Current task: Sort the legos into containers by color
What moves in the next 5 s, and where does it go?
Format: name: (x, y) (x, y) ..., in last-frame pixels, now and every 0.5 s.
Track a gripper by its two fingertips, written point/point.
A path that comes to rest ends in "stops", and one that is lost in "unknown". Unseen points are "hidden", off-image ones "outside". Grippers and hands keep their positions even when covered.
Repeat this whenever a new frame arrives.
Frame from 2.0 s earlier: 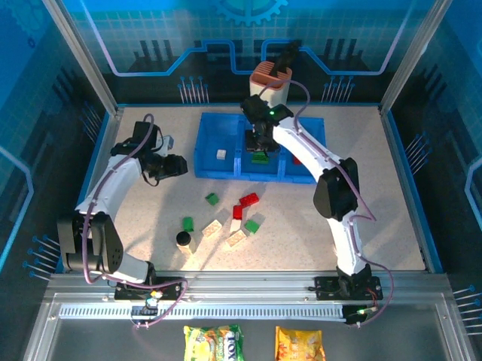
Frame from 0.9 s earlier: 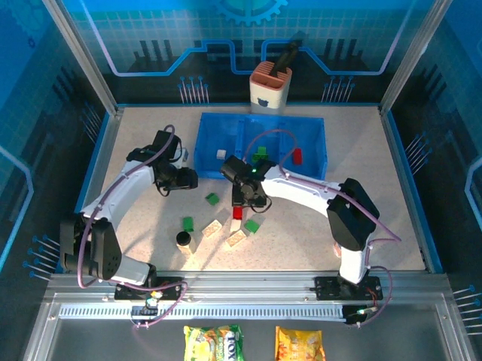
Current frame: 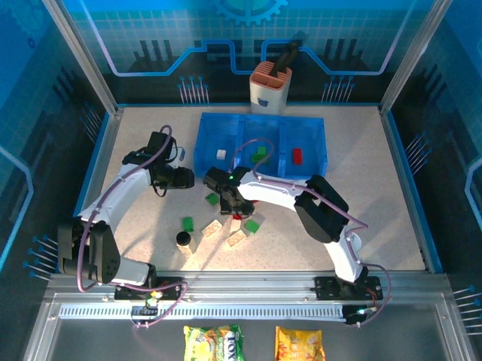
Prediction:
short red lego brick: (237, 213) (237, 213) (237, 213) (248, 211) (258, 209) (283, 208) (303, 194) (305, 171) (302, 165) (300, 167) (299, 168)
robot's right gripper: (230, 212)/(244, 212) (232, 214)/(244, 214) (234, 214)/(243, 214) (235, 212)/(244, 212) (244, 207)/(253, 207) (280, 209)/(288, 208) (299, 196)/(307, 196) (301, 169)/(310, 169) (296, 166)/(304, 166) stops

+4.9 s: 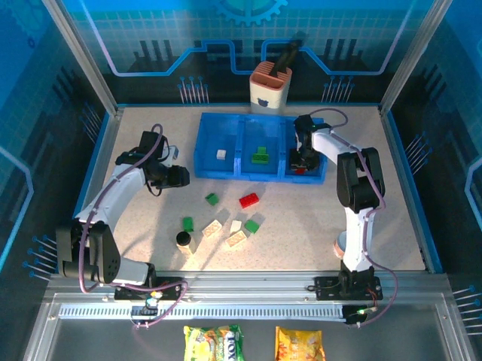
long red lego brick: (249, 200) (249, 200) (249, 200) (249, 200) (249, 200) (249, 200) (249, 200) (249, 200) (249, 201) (252, 201) (282, 196)
robot's right gripper: (294, 169)/(303, 169) (293, 168)/(304, 169) (294, 161)/(306, 161) (288, 162)/(302, 162) (267, 181)/(280, 178) (249, 195)/(267, 190) (237, 202)/(261, 194) (238, 205)/(258, 199) (240, 205)/(256, 200) (245, 205)/(261, 200) (273, 199)/(290, 197)

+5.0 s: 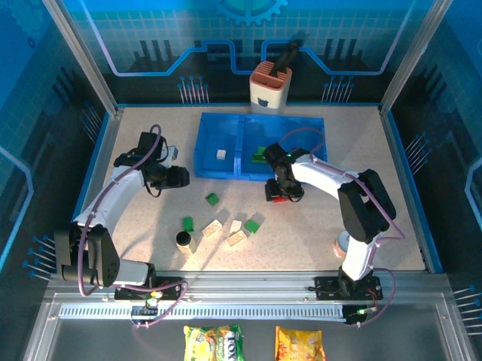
long red lego brick: (282, 196) (303, 188) (303, 167) (302, 151) (299, 139) (298, 139) stops
robot's left gripper: (174, 183)/(186, 181) (174, 183)/(186, 181) (174, 183)/(186, 181) (174, 183)/(186, 181) (174, 183)/(186, 181) (174, 183)/(186, 181) (173, 183)/(186, 181) (173, 182)/(185, 181) (175, 183)/(188, 180) (187, 185)/(200, 183) (194, 187)/(207, 184)
robot's right gripper: (273, 199)/(290, 197) (294, 190)/(311, 190) (295, 168)/(313, 168) (294, 149)/(311, 150) (290, 138)/(306, 139) (288, 141)/(303, 142) (288, 140)/(303, 141) (287, 140)/(304, 141) (289, 134)/(306, 136) (294, 140)/(312, 142) (304, 157)/(323, 159)

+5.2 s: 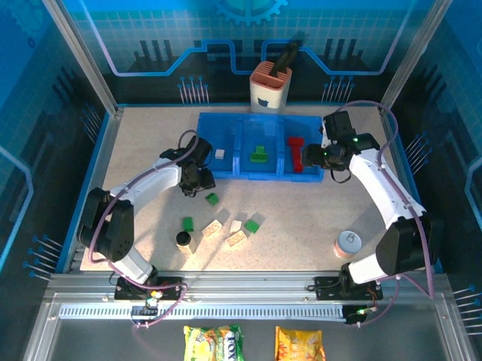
square green lego brick: (212, 199) (212, 199) (212, 199) (212, 199) (212, 199) (222, 192) (238, 179) (257, 166) (261, 162) (259, 165) (258, 166)
robot's left gripper: (196, 190)/(209, 186) (203, 198)/(219, 193) (206, 200)/(219, 196) (207, 200)/(218, 197) (209, 200)/(216, 198) (216, 196)/(223, 195) (236, 178)/(244, 177) (253, 165)/(261, 165) (256, 161)/(264, 162) (253, 165)/(261, 166) (251, 168)/(261, 169)
robot's right gripper: (306, 160)/(326, 163) (309, 163)/(329, 165) (311, 162)/(331, 164) (311, 164)/(331, 166) (311, 163)/(331, 166) (309, 164)/(329, 166) (311, 164)/(331, 166) (313, 167)/(333, 169) (316, 171)/(336, 173) stops

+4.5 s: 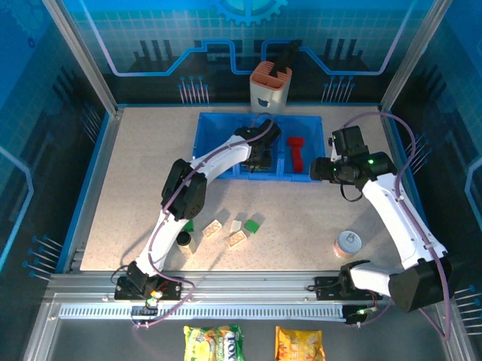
rectangular green lego brick: (188, 224) (188, 224) (188, 224) (188, 224) (188, 224) (188, 224) (188, 224) (188, 224) (188, 224) (190, 222) (199, 214)
robot's left gripper: (253, 165)/(261, 166) (251, 168)/(261, 169) (250, 167)/(262, 168) (251, 155)/(263, 156) (234, 170)/(247, 171) (202, 195)/(216, 196) (175, 217)/(196, 215) (179, 227)/(196, 225) (184, 227)/(196, 225) (186, 226)/(195, 225) (192, 215)/(200, 213)
robot's right gripper: (316, 171)/(336, 173) (315, 173)/(335, 175) (315, 173)/(335, 175) (314, 174)/(333, 175) (310, 173)/(330, 175) (306, 177)/(325, 178) (307, 176)/(326, 178) (308, 177)/(327, 179) (310, 181)/(329, 183) stops

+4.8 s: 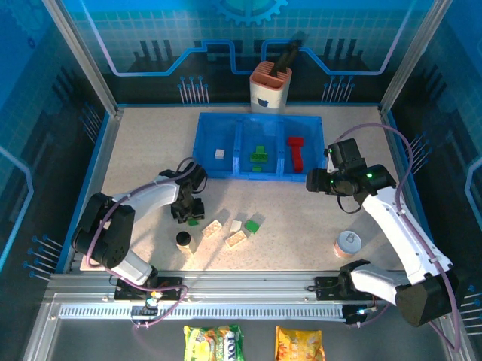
rectangular green lego brick: (192, 219) (208, 207) (224, 195) (241, 181) (255, 163) (261, 151) (262, 146) (261, 143) stops
robot's left gripper: (189, 220)/(197, 219) (196, 208)/(204, 207) (218, 197)/(227, 196) (237, 183)/(246, 183) (251, 164)/(259, 164) (252, 150)/(260, 151) (254, 140)/(262, 140) (256, 137)/(263, 137) stops

